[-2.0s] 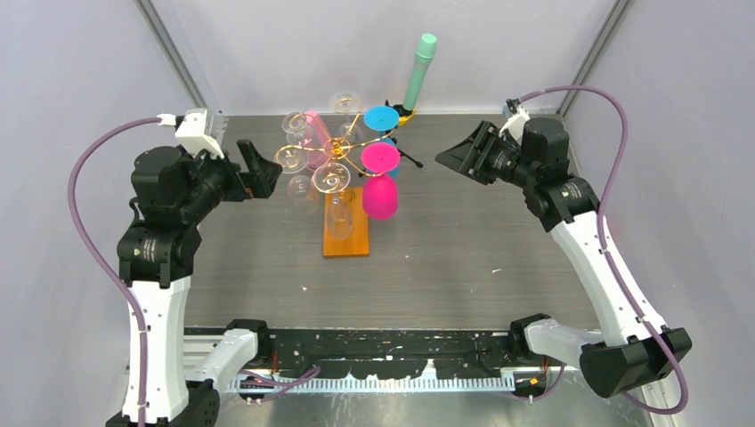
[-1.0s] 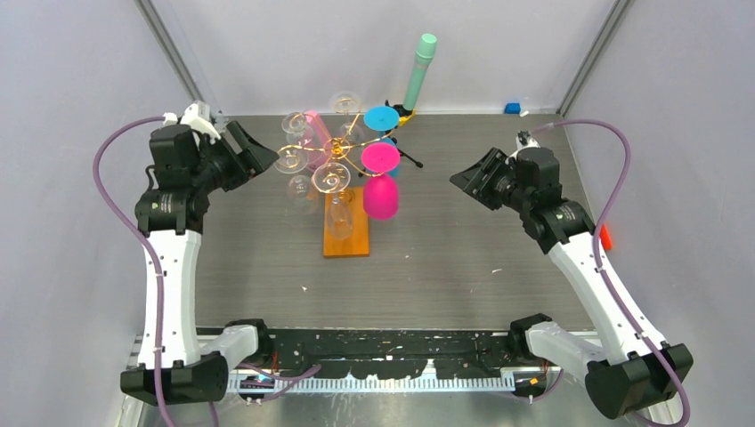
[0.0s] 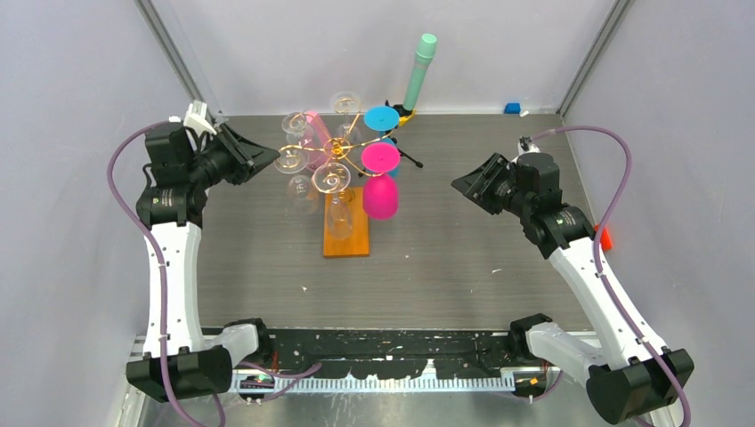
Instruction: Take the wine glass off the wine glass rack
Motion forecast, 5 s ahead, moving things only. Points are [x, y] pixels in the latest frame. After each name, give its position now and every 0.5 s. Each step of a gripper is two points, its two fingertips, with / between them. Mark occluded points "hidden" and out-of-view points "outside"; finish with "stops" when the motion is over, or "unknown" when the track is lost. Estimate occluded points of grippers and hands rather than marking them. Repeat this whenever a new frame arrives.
clear wine glass: [300, 183] [295, 182] [291, 178] [282, 177] [284, 165] [295, 165] [297, 182] [294, 199] [313, 240] [332, 252] [337, 251]
robot's left gripper: [274, 156]/[277, 152] [279, 154]/[281, 151] [284, 155]/[284, 154] [277, 150]/[277, 150] [276, 135]/[276, 135] [287, 135]/[287, 135] [286, 152]/[286, 151] [279, 177]/[279, 177] [297, 224]/[297, 223] [320, 229]/[320, 229] [322, 225]/[322, 224]
robot's right gripper: [455, 183]/[465, 191] [458, 186]/[467, 194] [458, 188]/[468, 196] [458, 188]/[468, 196] [460, 190]/[469, 198] [462, 191]/[471, 199] [453, 195]/[466, 204] [419, 209]/[428, 207] [348, 261]/[356, 241] [330, 252]/[338, 230] [328, 248]/[331, 240]

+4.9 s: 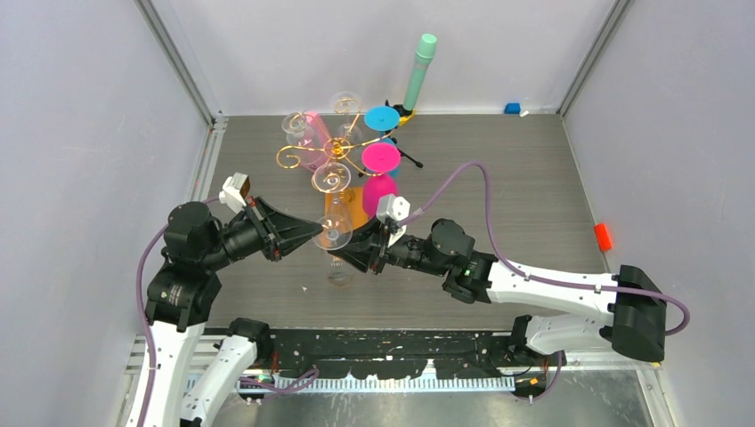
clear wine glass: [337, 251] [336, 249] [334, 239] [359, 207] [362, 188] [358, 179] [358, 173] [355, 169] [355, 157] [386, 143] [448, 155]
robot's left gripper: [322, 225]/[322, 225] [323, 220]/[323, 218] [325, 214]/[325, 197] [318, 208]/[323, 197] [321, 198]/[322, 187] [322, 187]/[319, 179] [322, 175]/[320, 171] [324, 171]/[321, 166] [321, 156]/[320, 155] [354, 140]/[354, 139] [438, 146]/[439, 146]
robot's right gripper: [329, 248]/[331, 240] [328, 241]/[328, 240] [329, 222]/[329, 220] [373, 177]/[373, 177] [384, 160]/[384, 160] [380, 155]/[380, 155] [383, 151]/[383, 151] [380, 152]/[380, 153] [369, 156]/[371, 159] [406, 169]/[412, 169] [476, 192]/[491, 196]

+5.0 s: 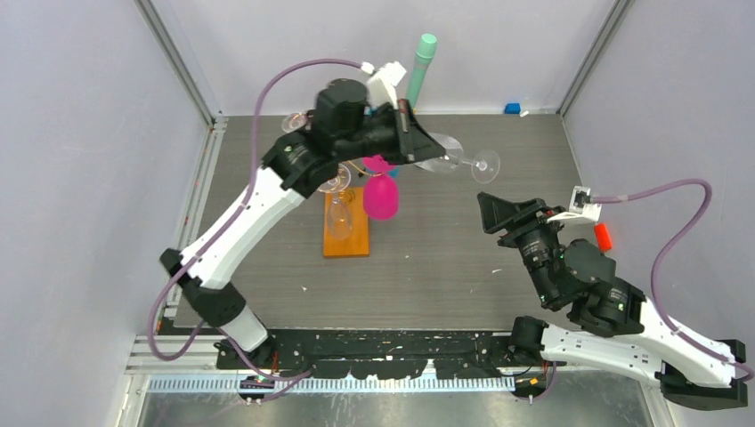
clear wine glass: [452, 157] [448, 174] [444, 192] [441, 201] stops
robot's left gripper: [441, 149]/[442, 149] [446, 199]/[447, 199] [446, 215]/[447, 216] [446, 200]/[449, 201] [445, 191]/[455, 195] [444, 174]/[469, 186] [429, 143]/[464, 165] [329, 122]/[367, 138] [317, 135]/[354, 146] [312, 139]/[349, 150] [310, 142]/[347, 153]
robot's right gripper: [478, 193]/[493, 198] [501, 215]/[519, 222] [511, 224]/[528, 230] [506, 226]/[522, 233] [505, 226]/[521, 233] [501, 226]/[523, 234] [478, 219]/[500, 228] [396, 170]/[422, 179] [393, 133]/[409, 147] [388, 150]/[397, 158] [391, 152]/[391, 152]

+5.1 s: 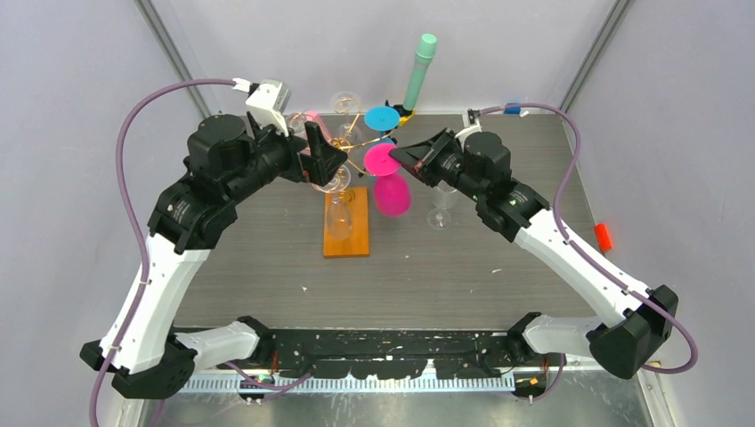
magenta wine glass: [388, 180] [376, 185] [369, 178] [380, 166] [403, 166] [425, 170] [446, 152] [445, 149] [444, 150] [441, 149] [439, 144]
robot's left gripper: [308, 142]/[345, 153] [307, 143]/[344, 153] [296, 144]/[336, 152] [298, 144]/[337, 151] [318, 147]/[352, 158] [369, 150]/[389, 156] [395, 146]/[403, 136] [406, 137]/[400, 126] [409, 138]/[403, 129] [408, 138]/[406, 134] [409, 138]/[409, 138]
robot's right gripper: [392, 154]/[392, 154] [384, 157]/[384, 157] [374, 150]/[374, 150] [386, 138]/[386, 138] [413, 142]/[413, 142] [444, 147]/[444, 147] [484, 135]/[484, 135] [492, 136]/[492, 136] [501, 143]/[501, 143] [501, 144]/[501, 144] [500, 153]/[490, 164]

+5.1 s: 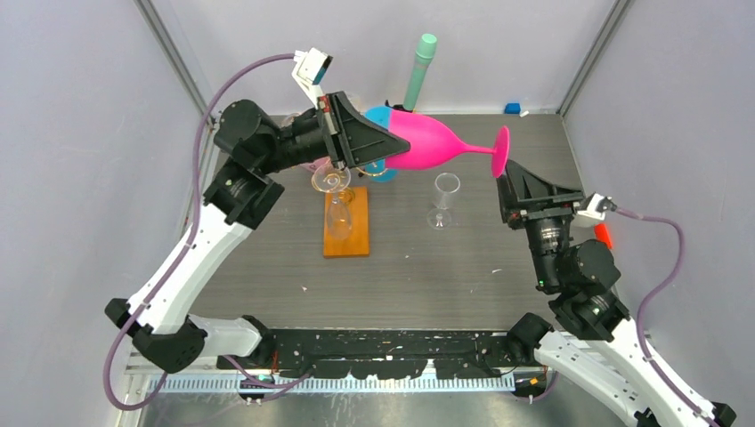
magenta wine glass: [439, 143] [454, 192] [450, 224] [446, 231] [446, 235] stops
robot's left gripper: [409, 142]/[409, 142] [448, 193]/[448, 193] [461, 227]/[461, 227] [455, 238]/[456, 239] [456, 238]/[461, 241] [453, 218]/[471, 233] [378, 161]/[417, 189] [276, 148]/[320, 154] [285, 157]/[315, 154] [269, 165]/[303, 164] [258, 168]/[294, 167]
robot's right gripper: [505, 160]/[498, 172] [552, 180]/[555, 195] [564, 192]/[572, 206] [572, 202]/[580, 216] [574, 206]/[580, 220] [572, 206]/[579, 219] [547, 196]/[557, 214] [476, 195]/[488, 209] [419, 191]/[427, 203] [352, 178]/[358, 188] [341, 168]/[347, 176]

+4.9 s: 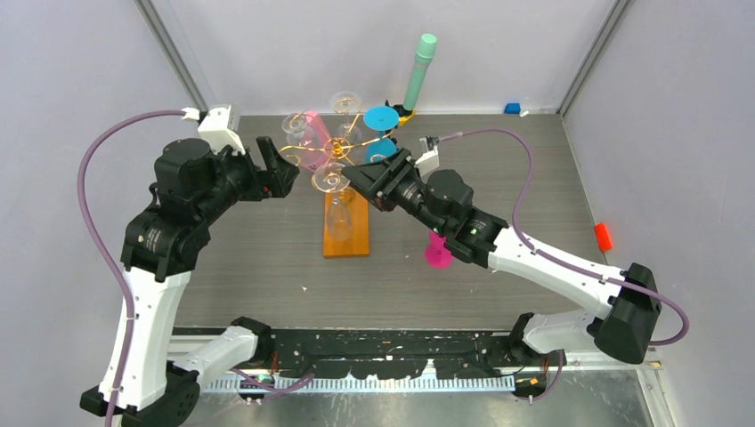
clear wine glass: [336, 204] [336, 202] [338, 197] [332, 196] [326, 196] [319, 194] [311, 187] [319, 181] [338, 181] [345, 198] [339, 213]
robot's left gripper: [260, 168]/[296, 167] [256, 171]/[294, 170] [256, 172]/[293, 171] [255, 173]/[292, 172] [235, 172]/[274, 167] [229, 173]/[269, 166] [228, 175]/[268, 169] [232, 178]/[273, 173] [260, 177]/[298, 178] [301, 178]/[329, 203] [334, 172]/[346, 196]
robot's right gripper: [344, 171]/[350, 180] [341, 178]/[343, 180] [342, 180]/[342, 180] [337, 176]/[337, 176] [324, 176]/[324, 176] [318, 181]/[318, 181] [313, 169]/[313, 169] [317, 164]/[317, 164] [342, 163]/[342, 163] [356, 177]/[356, 177] [356, 187]/[356, 187]

